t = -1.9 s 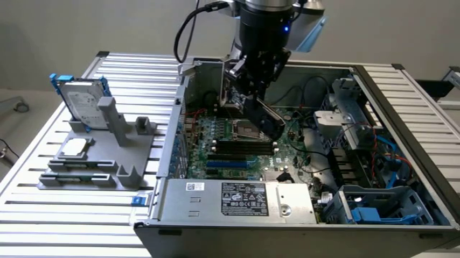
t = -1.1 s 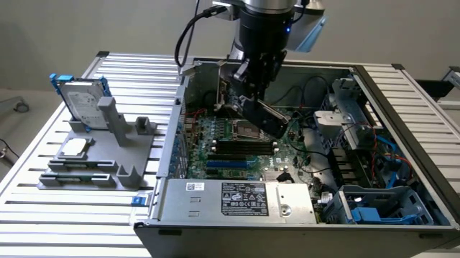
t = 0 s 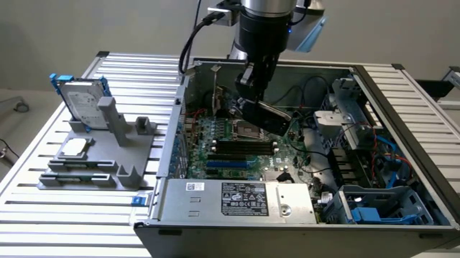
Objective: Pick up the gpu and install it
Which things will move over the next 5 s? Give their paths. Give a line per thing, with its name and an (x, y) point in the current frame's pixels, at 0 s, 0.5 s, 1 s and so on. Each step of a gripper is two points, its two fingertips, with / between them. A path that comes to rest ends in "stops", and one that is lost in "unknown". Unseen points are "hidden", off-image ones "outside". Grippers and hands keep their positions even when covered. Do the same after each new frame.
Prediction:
graphics card with black cooler: (252, 112) (253, 112) (253, 113) (253, 113) (252, 113) (252, 114) (250, 115) (247, 118) (242, 123) (240, 126) (239, 129)
gripper: (256, 104)/(252, 108) (255, 104)/(253, 109) (255, 105)/(253, 110) (254, 105)/(253, 111) (254, 106)/(254, 111) (253, 107)/(254, 112) (252, 108)/(253, 113) (249, 111)/(250, 117) (243, 116)/(244, 122) (241, 121)/(242, 127) (240, 122)/(240, 128)

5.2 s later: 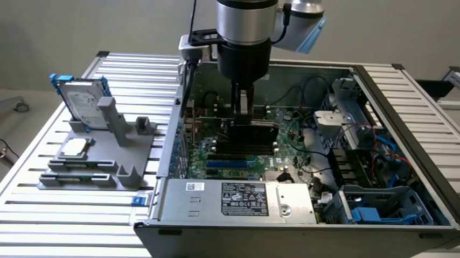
graphics card with black cooler: (239, 130) (237, 132) (236, 135) (235, 137) (234, 139) (233, 140) (231, 141) (231, 142) (230, 143) stops
gripper: (239, 123)/(240, 130) (238, 125)/(239, 131) (237, 127)/(237, 133) (236, 130)/(236, 136) (236, 133)/(236, 139) (234, 135)/(235, 141) (234, 136)/(234, 142) (233, 137)/(233, 143) (233, 138)/(233, 144) stops

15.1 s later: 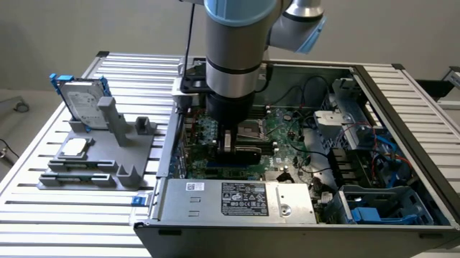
gripper: (226, 149)/(226, 155) (226, 149)/(226, 155) (226, 149)/(226, 155) (226, 149)/(226, 156) (226, 150)/(226, 156) (226, 150)/(226, 156) (226, 148)/(226, 158) (226, 143)/(226, 155) (226, 139)/(226, 151) (225, 137)/(225, 148) (225, 142)/(225, 143)

